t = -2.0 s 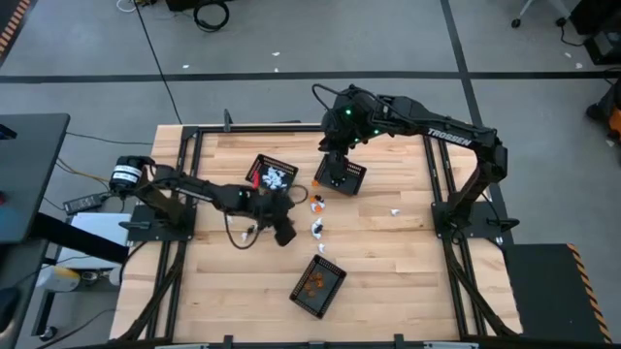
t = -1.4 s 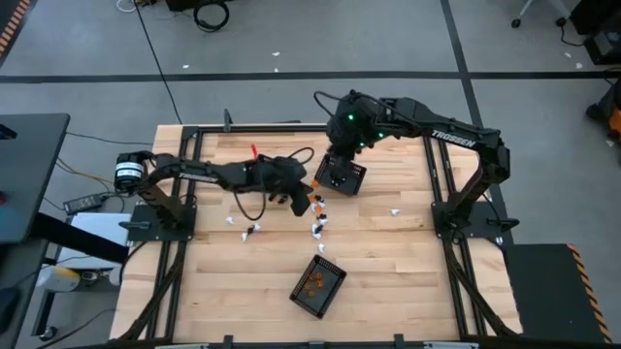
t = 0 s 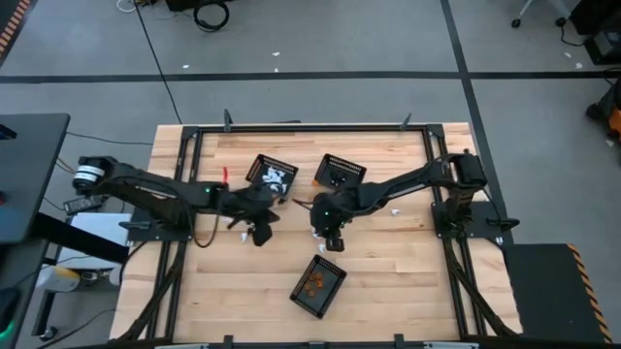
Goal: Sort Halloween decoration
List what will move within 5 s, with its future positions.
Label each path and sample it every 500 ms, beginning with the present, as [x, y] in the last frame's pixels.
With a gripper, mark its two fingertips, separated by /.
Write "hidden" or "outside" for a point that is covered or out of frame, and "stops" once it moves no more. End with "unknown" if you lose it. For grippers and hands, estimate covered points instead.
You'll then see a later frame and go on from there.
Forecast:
robot's left gripper: [280, 218]/[280, 219] [268, 215]/[269, 216] [268, 214]/[268, 215] [268, 214]/[268, 215] [268, 214]/[268, 215] [268, 213]/[268, 214] stops
robot's right gripper: [318, 236]/[317, 228] [319, 234]/[317, 225] [323, 233]/[321, 225] [321, 233]/[319, 225] [319, 232]/[317, 223] [317, 229]/[316, 224] [316, 227]/[315, 225] [315, 207]/[315, 204] [336, 176]/[337, 173] [339, 173]/[342, 168] [333, 173]/[337, 165]

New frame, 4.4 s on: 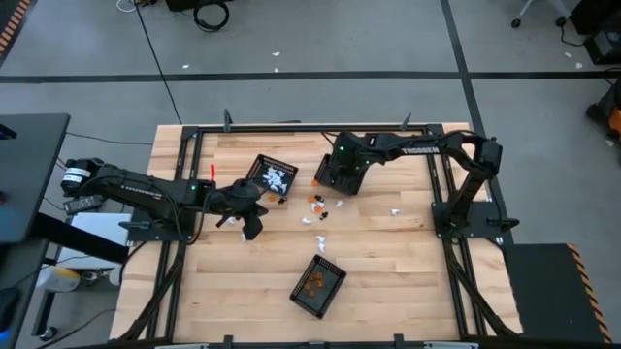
robot's left gripper: [268, 211]/[268, 212] [268, 209]/[268, 210] [266, 205]/[267, 208] [261, 207]/[265, 215] [255, 216]/[259, 225] [252, 224]/[257, 231] stops
robot's right gripper: [339, 175]/[341, 170] [337, 171]/[341, 164] [320, 198]/[324, 190] [309, 216]/[314, 208] [311, 219]/[314, 209] [322, 223]/[323, 212] [325, 222]/[326, 210] [319, 218]/[320, 210] [319, 216]/[320, 214] [322, 197]/[322, 195] [330, 174]/[331, 172]

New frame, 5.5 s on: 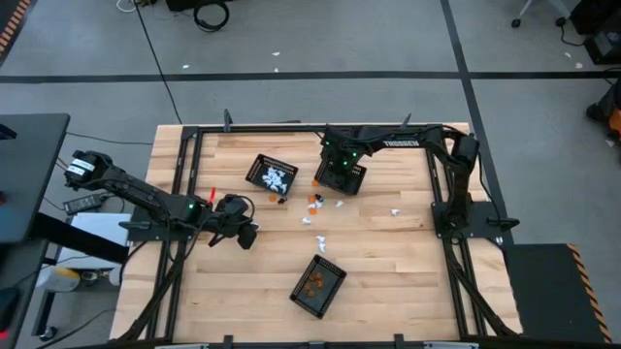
robot's left gripper: [253, 221]/[259, 227] [251, 217]/[256, 225] [253, 216]/[258, 223] [253, 215]/[258, 222] [253, 216]/[258, 223] [253, 216]/[258, 224] [253, 216]/[258, 224] [251, 216]/[256, 224] [246, 216]/[251, 224] [237, 223]/[242, 229] [239, 217]/[245, 223]
robot's right gripper: [331, 180]/[335, 175] [330, 177]/[335, 170] [318, 214]/[320, 204] [318, 242]/[318, 232] [318, 240]/[319, 230] [321, 238]/[321, 230] [323, 236]/[323, 233] [322, 233]/[322, 230] [305, 214]/[305, 211] [288, 185]/[288, 182] [272, 178]/[273, 176]

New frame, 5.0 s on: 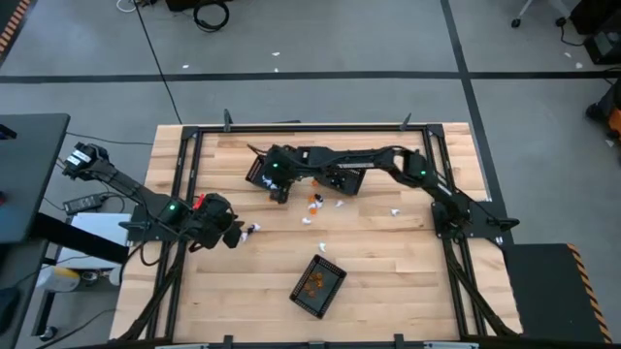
robot's right gripper: [272, 178]/[273, 176] [275, 178]/[277, 175] [277, 176]/[282, 170] [281, 204]/[282, 196] [306, 214]/[306, 206] [313, 217]/[314, 205] [312, 217]/[313, 207] [315, 216]/[314, 205] [312, 218]/[312, 209] [312, 217]/[312, 211] [312, 239]/[310, 234]

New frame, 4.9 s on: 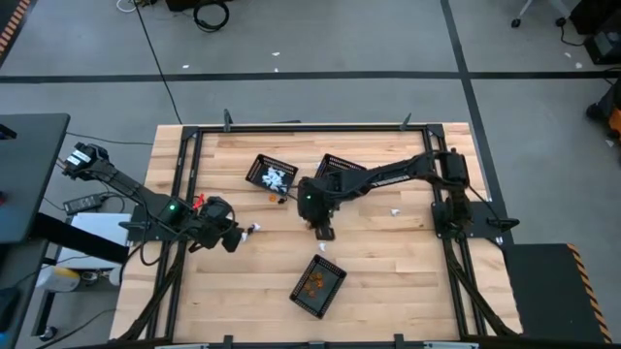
robot's left gripper: [239, 225]/[244, 230] [238, 227]/[243, 233] [238, 227]/[243, 234] [238, 227]/[243, 234] [237, 231]/[241, 238] [238, 231]/[243, 238] [250, 211]/[256, 215] [249, 209]/[256, 212] [248, 209]/[255, 212] [248, 209]/[255, 213] [248, 214]/[254, 219]
robot's right gripper: [309, 230]/[309, 224] [319, 270]/[317, 265] [324, 285]/[323, 279] [323, 285]/[323, 280] [313, 258]/[313, 251] [316, 215]/[317, 209] [309, 225]/[309, 215] [305, 227]/[306, 215] [306, 223]/[306, 219] [305, 222]/[305, 219] [285, 206]/[285, 203]

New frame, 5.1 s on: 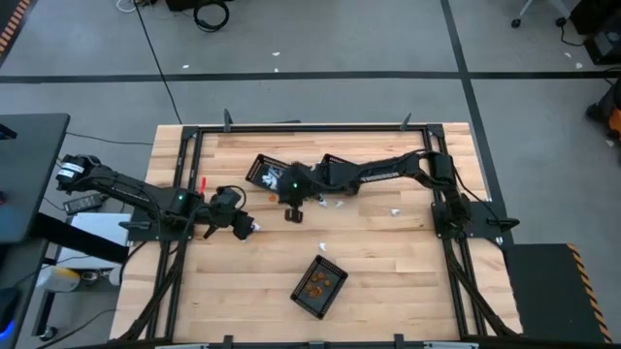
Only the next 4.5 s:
robot's left gripper: [248, 214]/[254, 219] [249, 214]/[254, 219] [248, 215]/[254, 220] [251, 215]/[257, 220] [252, 203]/[258, 208] stops
robot's right gripper: [281, 197]/[281, 194] [275, 174]/[276, 172] [274, 182]/[276, 176] [276, 170]/[280, 162] [307, 200]/[309, 192] [360, 225]/[362, 215] [396, 218]/[400, 207] [395, 218]/[400, 205] [394, 216]/[395, 209] [378, 217]/[379, 212]

